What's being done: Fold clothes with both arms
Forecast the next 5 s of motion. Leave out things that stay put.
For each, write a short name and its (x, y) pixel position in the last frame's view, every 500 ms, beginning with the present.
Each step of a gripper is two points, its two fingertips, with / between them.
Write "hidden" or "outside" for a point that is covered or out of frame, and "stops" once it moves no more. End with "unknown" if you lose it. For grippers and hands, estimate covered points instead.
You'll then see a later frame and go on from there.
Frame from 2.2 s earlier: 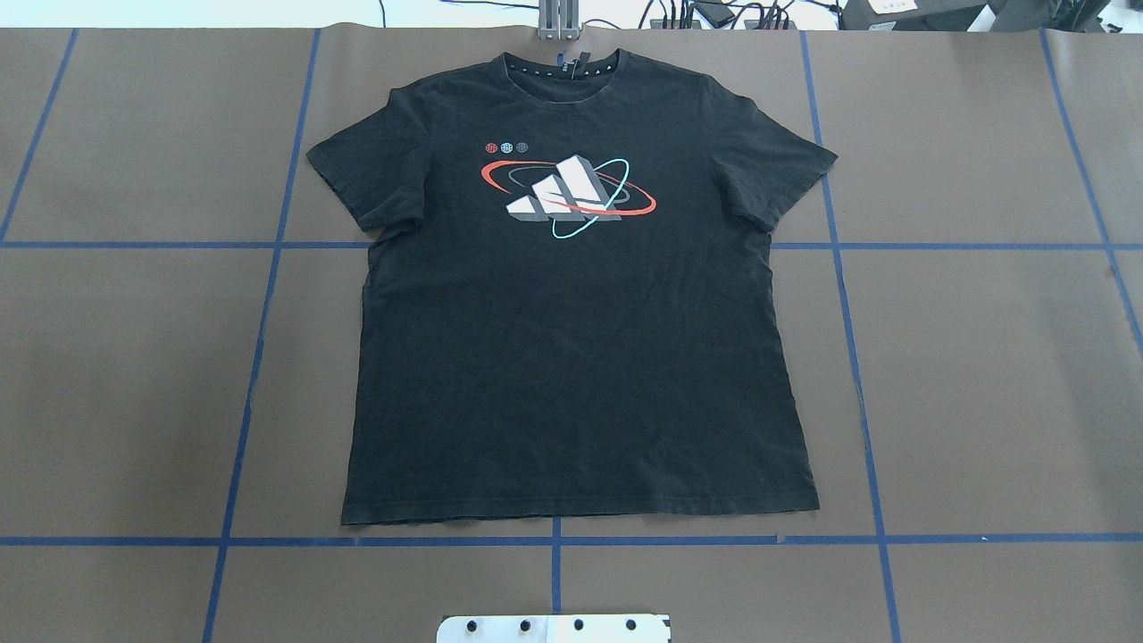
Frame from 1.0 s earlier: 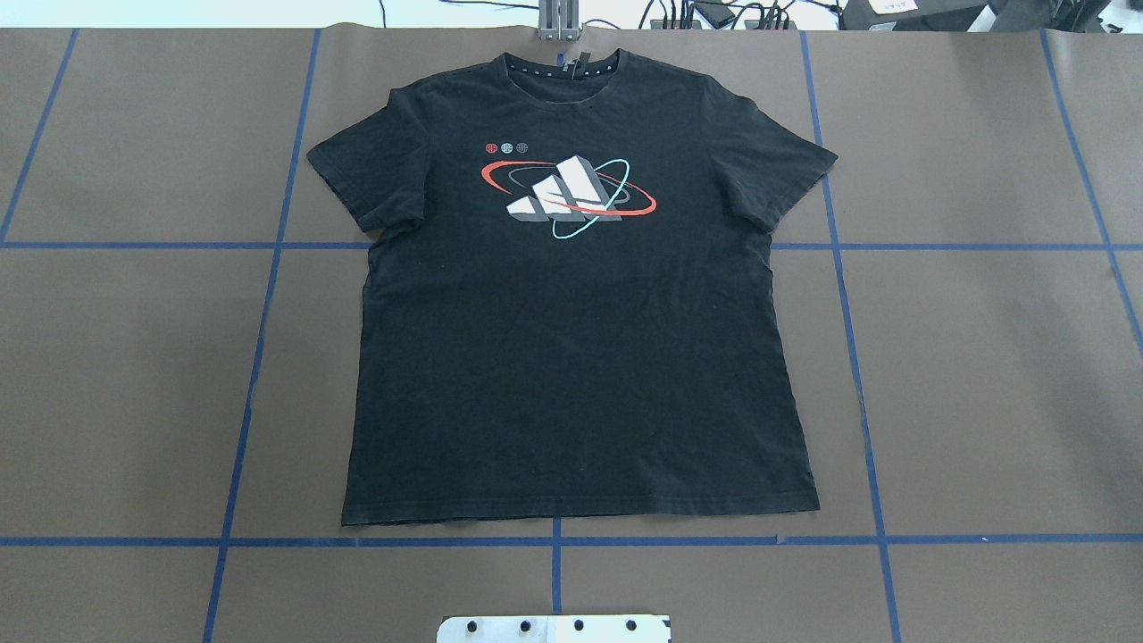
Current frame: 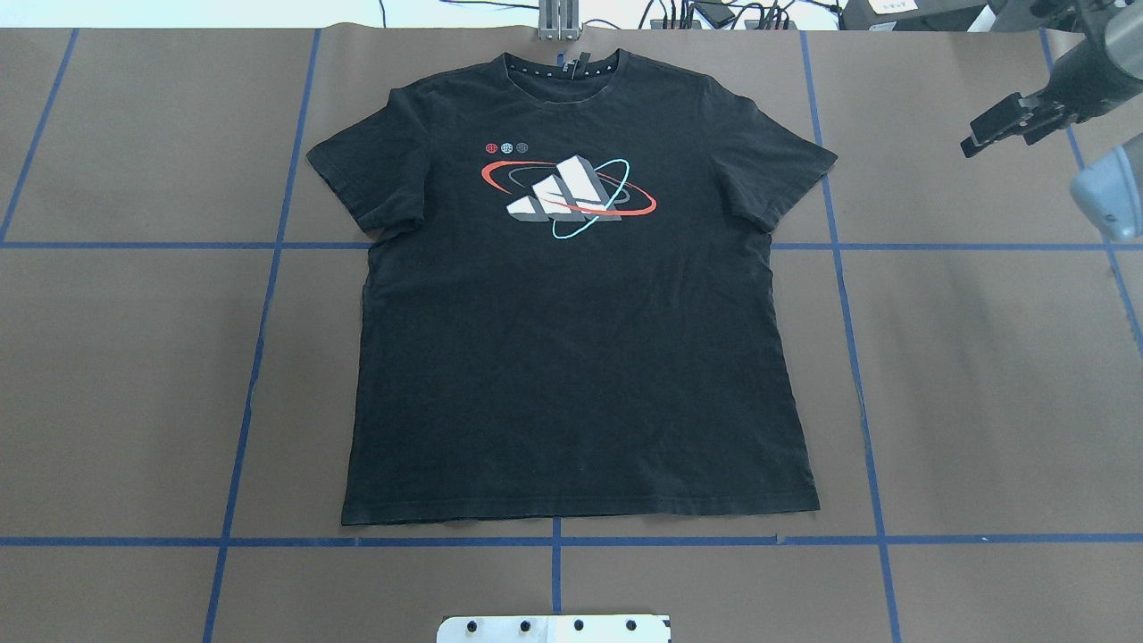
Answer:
robot's left gripper: outside outside outside outside outside outside outside outside outside outside outside/(24, 50)
robot's right gripper: (965, 152)/(1022, 140) (857, 160)/(909, 153) (805, 158)/(855, 153) (806, 162)/(851, 156) (808, 165)/(842, 161) (818, 158)/(819, 158) (777, 127)/(777, 127) (680, 124)/(681, 124) (644, 120)/(645, 120) (637, 120)/(638, 120) (620, 99)/(660, 98)

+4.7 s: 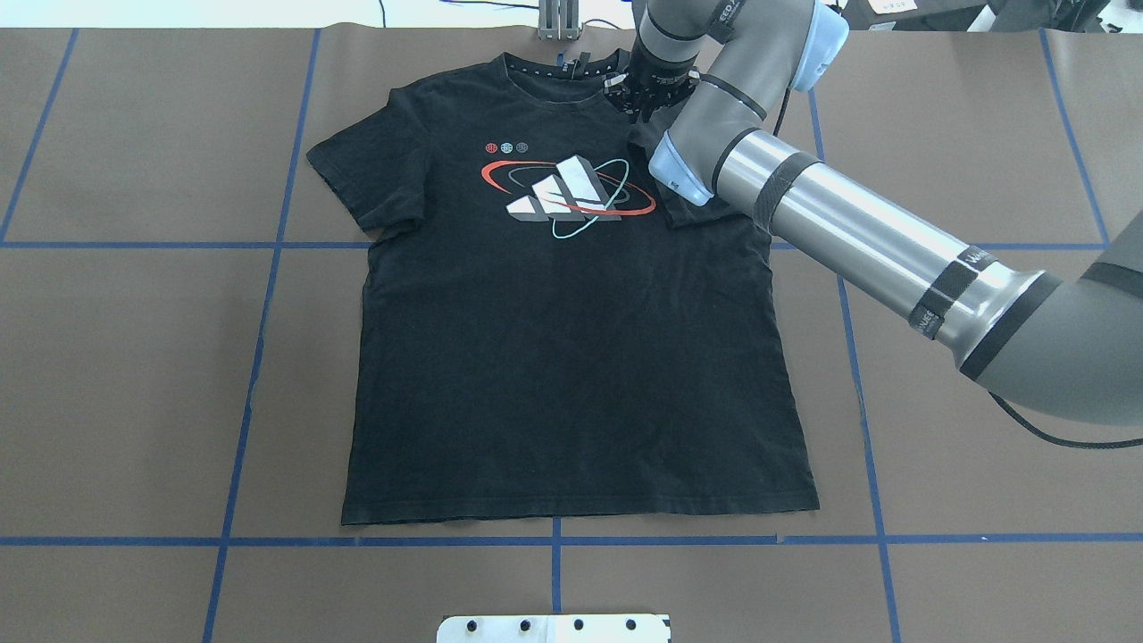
robot's left gripper: outside (44, 62)/(103, 62) (230, 105)/(282, 96) (280, 120)/(331, 113) (288, 141)/(338, 136) (296, 143)/(343, 138) (305, 149)/(345, 146) (308, 151)/(342, 148) (328, 148)/(330, 148) (353, 132)/(355, 132) (433, 125)/(435, 124)
robot's right gripper: (633, 119)/(644, 118) (618, 81)/(676, 84) (649, 80)/(709, 91) (649, 85)/(710, 99) (643, 92)/(703, 105) (639, 96)/(699, 109) stops

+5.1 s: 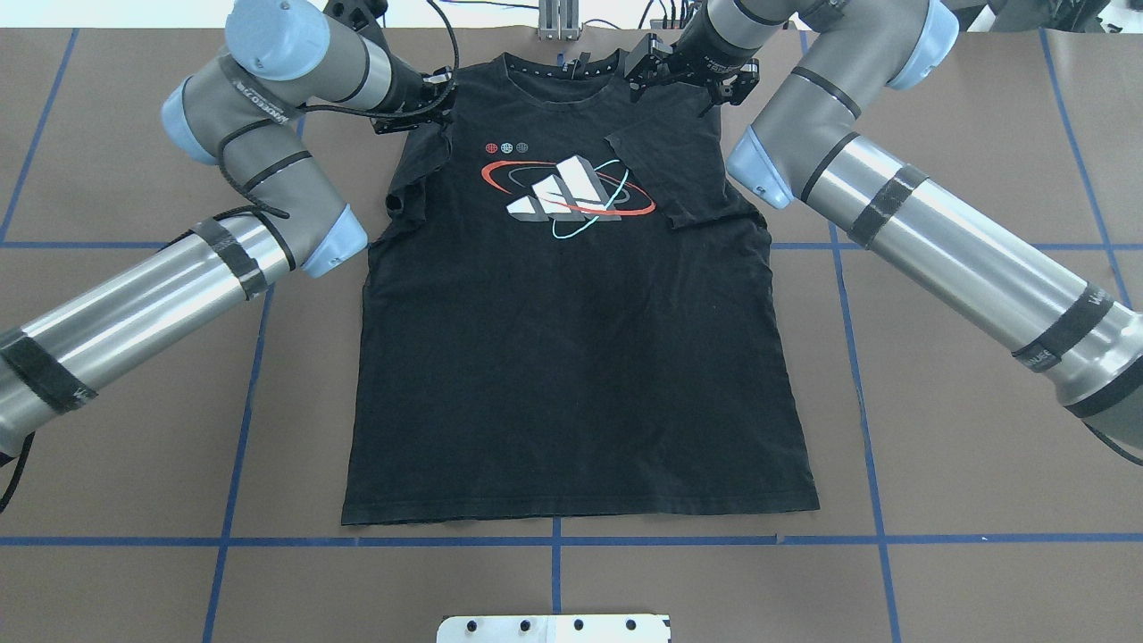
robot's left gripper: (445, 120)/(446, 119) (500, 123)/(501, 122) (509, 135)/(516, 129) (491, 154)/(532, 121) (391, 201)/(445, 166) (272, 262)/(330, 236) (242, 279)/(301, 253) stops
robot's right gripper: (635, 99)/(696, 112) (638, 102)/(699, 115) (644, 106)/(704, 119) (653, 112)/(713, 127) (709, 182)/(774, 200) (762, 324)/(829, 336) (768, 443)/(837, 449) (779, 488)/(845, 491) (778, 499)/(835, 500) stops

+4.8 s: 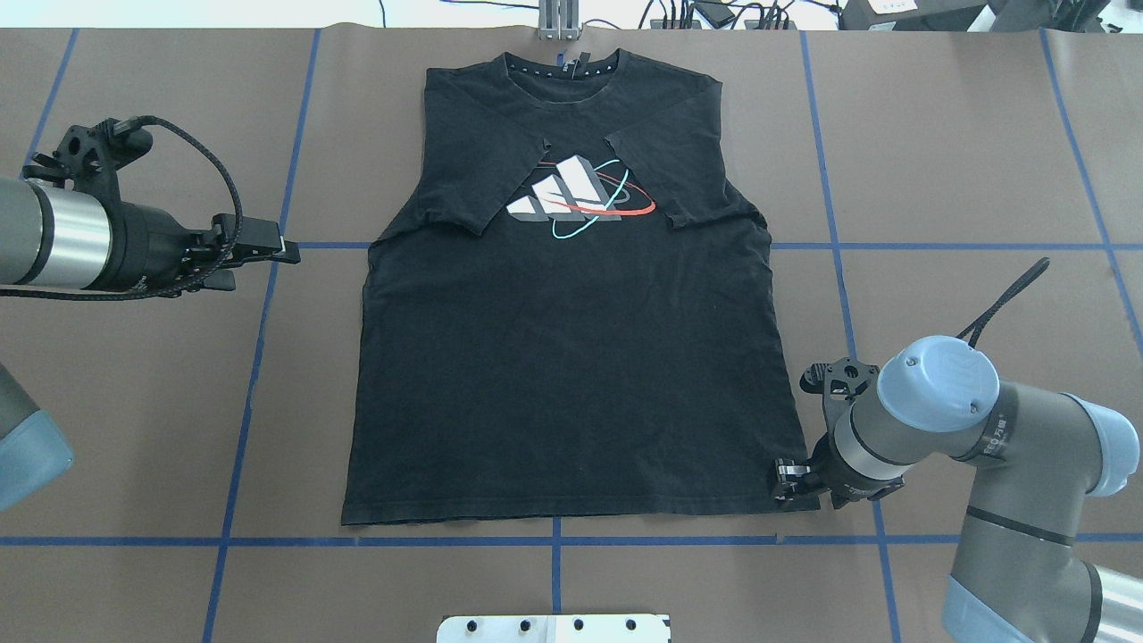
robot's left gripper: (236, 279)/(296, 255) (236, 280)/(295, 255) (235, 280)/(295, 256) (238, 287)/(298, 263) (261, 362)/(320, 340) (303, 459)/(359, 435) (311, 481)/(367, 458) (323, 510)/(381, 489) (341, 535)/(398, 517) stops
robot's right gripper: (781, 501)/(832, 502) (782, 501)/(826, 502) (798, 501)/(806, 501) (797, 501)/(799, 501) (787, 501)/(788, 501) (782, 498)/(784, 498) (782, 493)/(784, 493) (784, 489)/(786, 489) stops

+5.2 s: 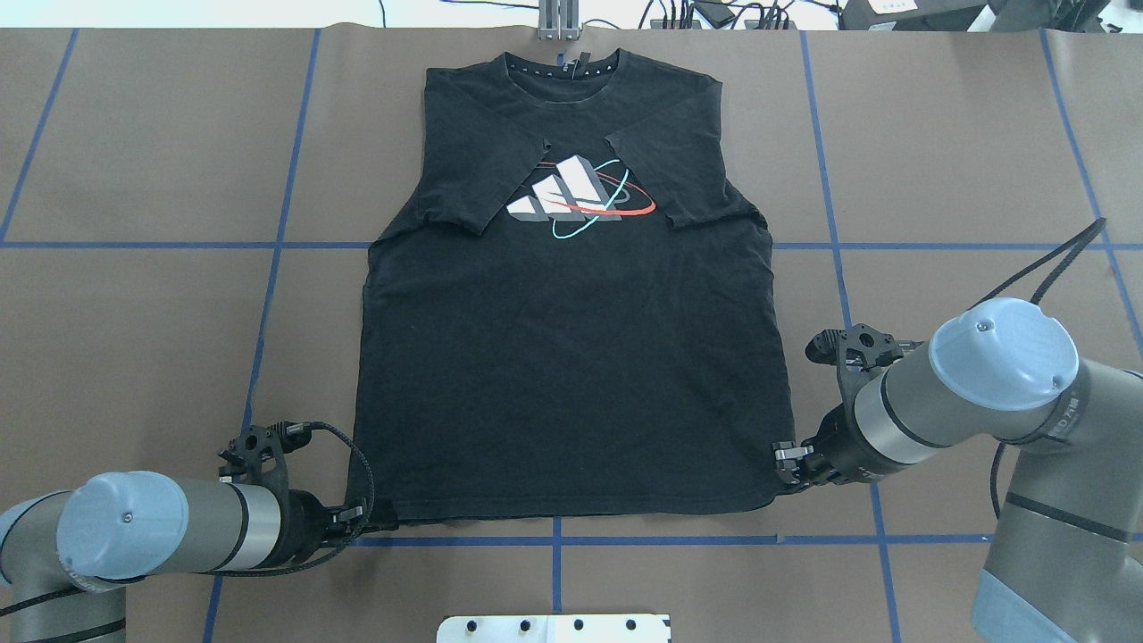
robot's left gripper: (346, 536)/(396, 521) (353, 536)/(398, 522) (368, 530)/(395, 522) (353, 518)/(390, 506) (336, 514)/(381, 499) (332, 520)/(380, 505) (333, 526)/(381, 511) (334, 526)/(381, 511) (340, 524)/(385, 510) (360, 516)/(381, 510) (369, 505)/(370, 505)

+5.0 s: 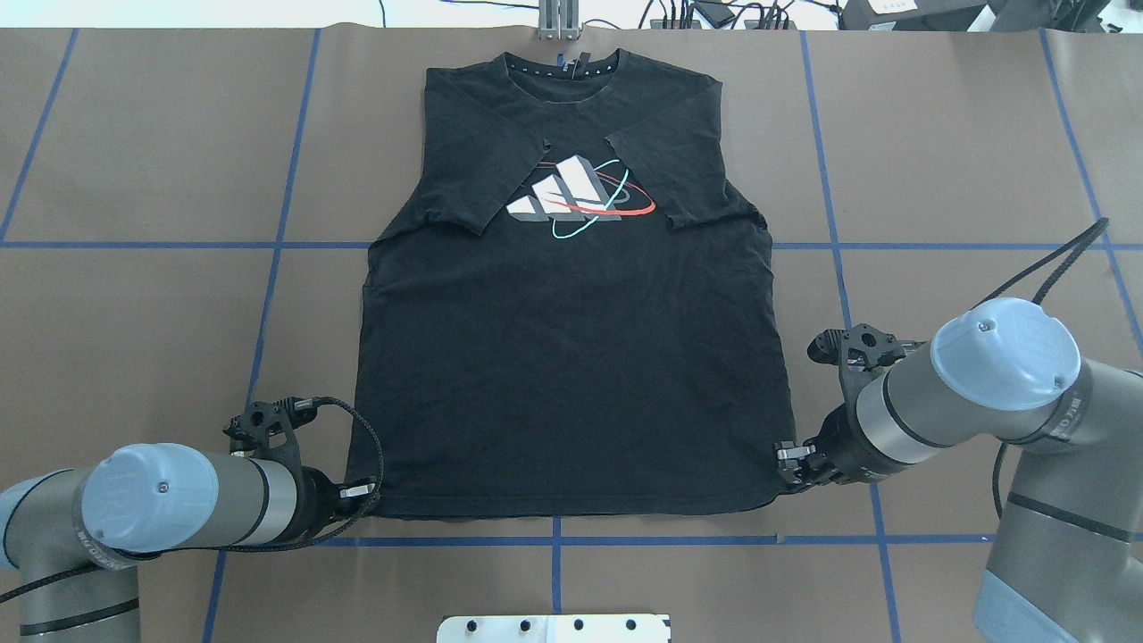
black printed t-shirt: (571, 305) (575, 314) (596, 361) (591, 420) (591, 418) (587, 367) (586, 311) (594, 290) (589, 282) (592, 277) (593, 273)
robot's left gripper: (369, 506)/(370, 506) (366, 507)/(366, 506) (331, 544)/(332, 544) outside (347, 608)/(348, 608) (327, 462)/(328, 462) (323, 342)/(324, 342) (365, 272)/(366, 272) (368, 227)/(369, 227) (368, 212)/(368, 212) (372, 194)/(373, 194)
robot's right gripper: (790, 484)/(792, 484) (805, 502)/(807, 502) (859, 566)/(862, 566) (882, 609)/(884, 609) (885, 539)/(887, 539) (879, 430)/(881, 431) (864, 305)/(866, 306) (838, 214)/(840, 215) (822, 182)/(824, 183) stops

